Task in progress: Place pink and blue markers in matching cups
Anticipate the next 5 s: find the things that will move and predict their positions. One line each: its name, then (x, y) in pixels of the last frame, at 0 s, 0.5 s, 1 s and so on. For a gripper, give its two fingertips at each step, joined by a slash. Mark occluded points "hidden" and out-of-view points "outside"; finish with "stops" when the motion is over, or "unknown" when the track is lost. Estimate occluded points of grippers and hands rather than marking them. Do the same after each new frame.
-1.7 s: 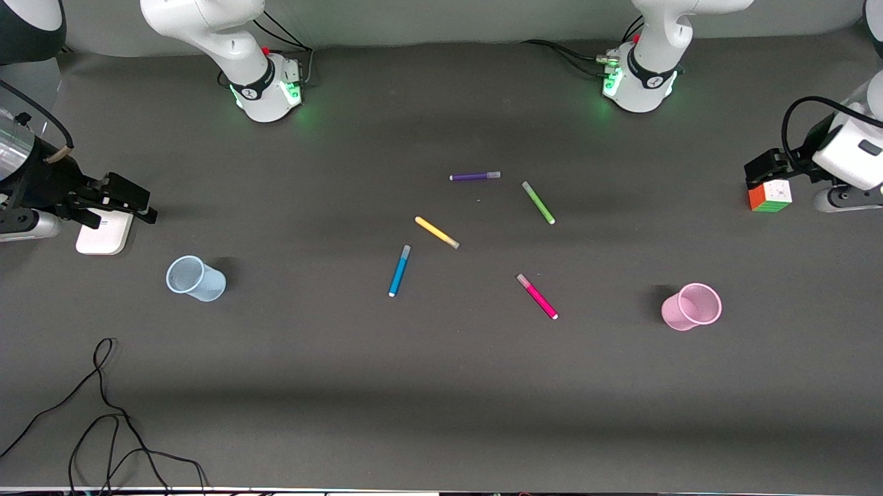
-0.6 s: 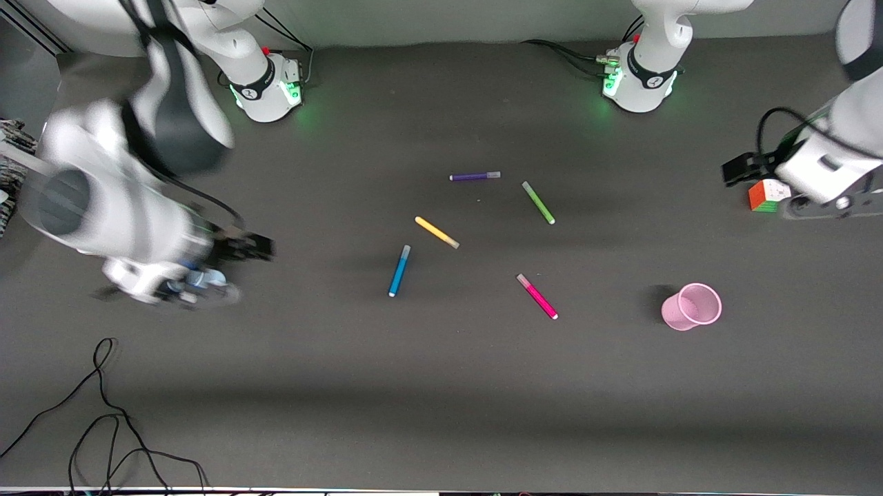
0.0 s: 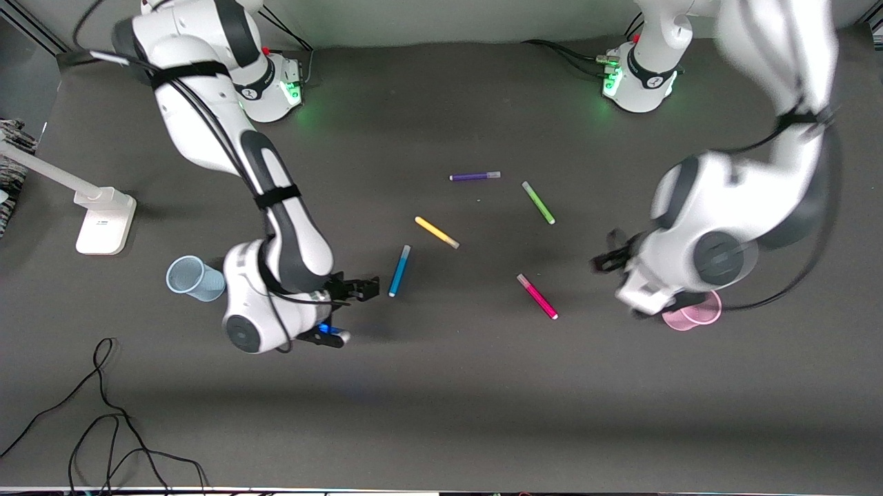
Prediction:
blue marker: (399, 271) (397, 270) (396, 269) (395, 269) (360, 271) (256, 270) (155, 268) (151, 278) (173, 283) (179, 295) (180, 307)
pink marker: (537, 296) (537, 296) (537, 296) hidden hidden hidden hidden (626, 266) (684, 281) (697, 284) (695, 285)
robot's left gripper: (603, 258)/(646, 246) (531, 289)/(561, 266) (517, 293)/(541, 269) (511, 286)/(531, 267) (515, 282)/(525, 272) (517, 281)/(522, 276) (532, 276)/(537, 271) (604, 249)/(610, 244) (672, 255)/(677, 250) (689, 262)/(692, 258) (686, 263)/(689, 258)
robot's right gripper: (343, 274)/(376, 279) (373, 280)/(403, 287) (382, 285)/(391, 287) (383, 285)/(391, 287) (368, 285)/(375, 286) (227, 294)/(236, 294) (133, 291)/(144, 289) (137, 297)/(147, 294) (166, 300)/(176, 297) (160, 300)/(178, 294) (143, 300)/(186, 288)

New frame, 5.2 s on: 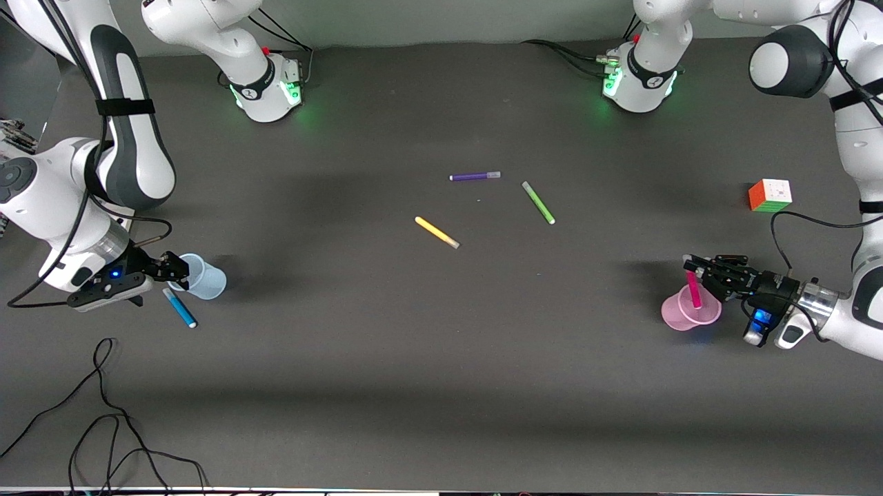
blue marker: (179, 307) (179, 307) (179, 307) (179, 307) hidden (138, 310) (155, 281) (161, 280) (166, 281) stops
robot's left gripper: (685, 263)/(688, 259) (683, 276)/(687, 269) (687, 283)/(702, 262) (702, 271)/(730, 254) (695, 253)/(732, 239) (695, 211)/(742, 199) (716, 176)/(770, 167) (736, 179)/(795, 174) (743, 196)/(804, 193) (758, 176)/(821, 175) (759, 169)/(820, 169)
robot's right gripper: (142, 302)/(185, 288) (150, 331)/(189, 309) (161, 333)/(195, 311) (172, 327)/(189, 316) (177, 330)/(183, 326) (137, 331)/(145, 327) (158, 295)/(166, 291) (159, 289)/(167, 286) (172, 297)/(180, 294) stops

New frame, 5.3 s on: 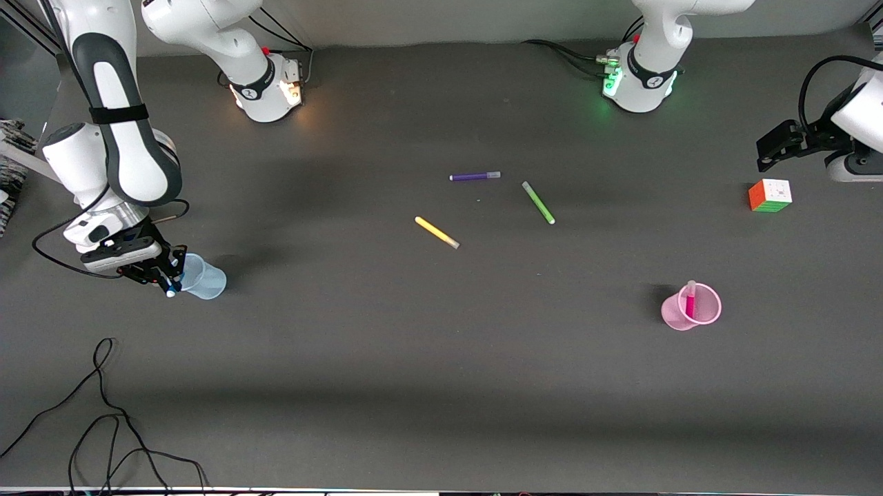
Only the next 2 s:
robot's left gripper: (762, 167)/(825, 167) (764, 167)/(827, 166) (770, 167)/(835, 166) (755, 185)/(817, 184) (720, 238)/(774, 239)
robot's right gripper: (170, 292)/(179, 289) (156, 294)/(192, 283) (156, 308)/(198, 292) (136, 333)/(177, 309) (130, 308)/(173, 292)

